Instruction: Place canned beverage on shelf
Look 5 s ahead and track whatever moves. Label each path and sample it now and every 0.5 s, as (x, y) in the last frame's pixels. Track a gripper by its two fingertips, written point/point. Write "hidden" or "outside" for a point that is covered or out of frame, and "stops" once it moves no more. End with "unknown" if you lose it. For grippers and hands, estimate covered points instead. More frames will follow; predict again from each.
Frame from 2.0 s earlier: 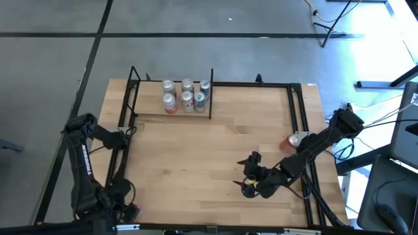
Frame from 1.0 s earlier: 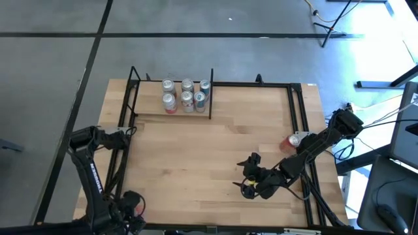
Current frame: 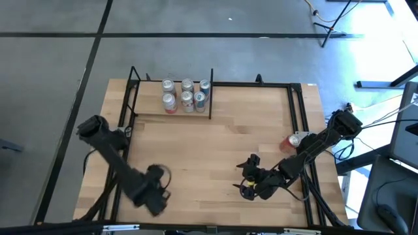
robot's left gripper: (147, 183)/(157, 190) (166, 174)/(175, 183) (168, 175)/(178, 186) (164, 169)/(171, 185) (168, 175)/(169, 192) (176, 172)/(173, 189) (173, 173)/(168, 189) (173, 175)/(174, 188) (172, 175)/(181, 185) (171, 176)/(180, 188) (170, 174)/(176, 189)

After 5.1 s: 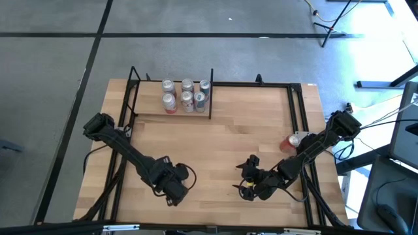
red beverage can: hidden (177, 183) (177, 183) (177, 183) (182, 187) (185, 177) (189, 166) (186, 156) (187, 158) (186, 162) (187, 165)
robot's left gripper: (171, 175)/(176, 190) (168, 165)/(170, 181) (164, 173)/(166, 188) (171, 180)/(171, 196) (180, 179)/(181, 194) (188, 172)/(191, 184) (191, 163)/(197, 173) (184, 151)/(191, 159) (183, 155)/(193, 164) (183, 156)/(191, 168) (184, 157)/(188, 173)
robot's right gripper: (233, 184)/(236, 167) (233, 184)/(236, 167) (232, 185)/(235, 168) (228, 179)/(232, 162) stops

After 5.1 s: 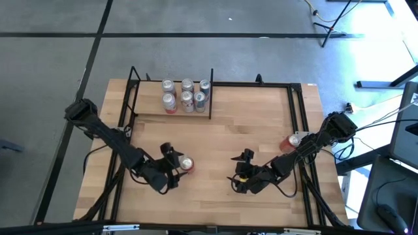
red beverage can: (187, 165) (184, 160) (180, 154) (160, 121) (147, 92) (152, 87) (154, 87) (155, 90) hidden (153, 89) (153, 89)
robot's left gripper: (184, 155)/(188, 171) (190, 159)/(191, 174) (183, 150)/(187, 161) (154, 109)/(164, 117) (141, 88)/(152, 92) (147, 77)/(157, 80) (149, 80)/(158, 83) (149, 81)/(161, 85) (150, 75)/(162, 80) (178, 102)/(183, 115) (190, 117)/(189, 134)
robot's right gripper: (227, 176)/(231, 159) (227, 175)/(231, 159) (227, 176)/(231, 159) (227, 173)/(231, 156) (225, 160)/(230, 143) (225, 146)/(230, 131) (224, 142)/(230, 127) (224, 143)/(229, 128) (224, 143)/(229, 128) (230, 147)/(235, 132) (259, 139)/(271, 128)

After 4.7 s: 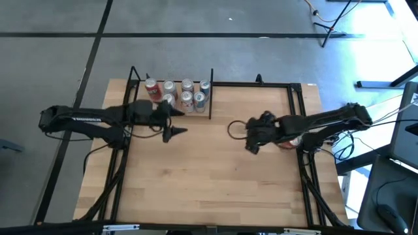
red beverage can: (290, 144) (289, 143) (289, 142) (281, 144) (263, 150) (244, 157) (231, 175) hidden hidden hidden (231, 169)
robot's left gripper: (185, 114)/(187, 128) (190, 121)/(188, 138) (189, 126)/(187, 144) (189, 132)/(185, 150) stops
robot's right gripper: (244, 139)/(252, 125) (269, 138)/(283, 128) (280, 144)/(294, 134) (285, 147)/(298, 136) (278, 150)/(285, 143) (246, 156)/(250, 147) (234, 168)/(232, 157) (230, 177)/(226, 163) (228, 177)/(226, 160) (233, 175)/(234, 157) (228, 172)/(233, 157)

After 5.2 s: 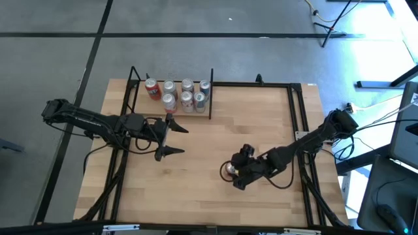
red beverage can: (231, 169) (228, 172) (219, 172) (218, 171) (218, 171) (218, 171) (218, 171) (218, 171) (215, 170) (193, 152) (167, 127)
robot's left gripper: (189, 133)/(185, 150) (189, 133)/(185, 150) (189, 133)/(185, 150) (189, 133)/(185, 150) (200, 146)/(199, 163) (215, 166)/(219, 183) (215, 163)/(222, 180) (217, 161)/(225, 176) (220, 162)/(225, 173) (195, 147)/(202, 158) (162, 117)/(171, 124)
robot's right gripper: (228, 173)/(233, 158) (228, 175)/(229, 164) (220, 176)/(217, 165) (222, 178)/(216, 162) (239, 177)/(233, 162) (244, 186)/(239, 170) (247, 193)/(243, 177) (244, 193)/(242, 177) (244, 192)/(242, 176) (243, 189)/(242, 173) (241, 174)/(244, 159)

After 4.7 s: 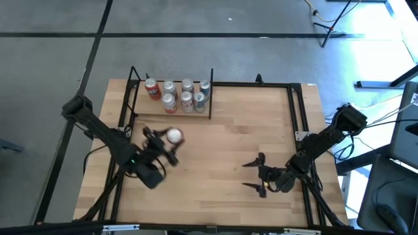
red beverage can: (175, 137) (161, 119) (155, 110) (152, 103) stops
robot's left gripper: (175, 130)/(184, 139) (156, 112)/(166, 117) (145, 101)/(156, 104) (144, 97)/(155, 99) (144, 94)/(155, 95) (144, 95)/(155, 95) (146, 96)/(158, 96) (146, 95)/(160, 94) (144, 95)/(160, 94) (144, 89)/(161, 89) (152, 84)/(170, 86)
robot's right gripper: (242, 183)/(242, 168) (239, 164)/(244, 149) (237, 148)/(243, 135) (237, 136)/(244, 124) (236, 138)/(242, 126) stops

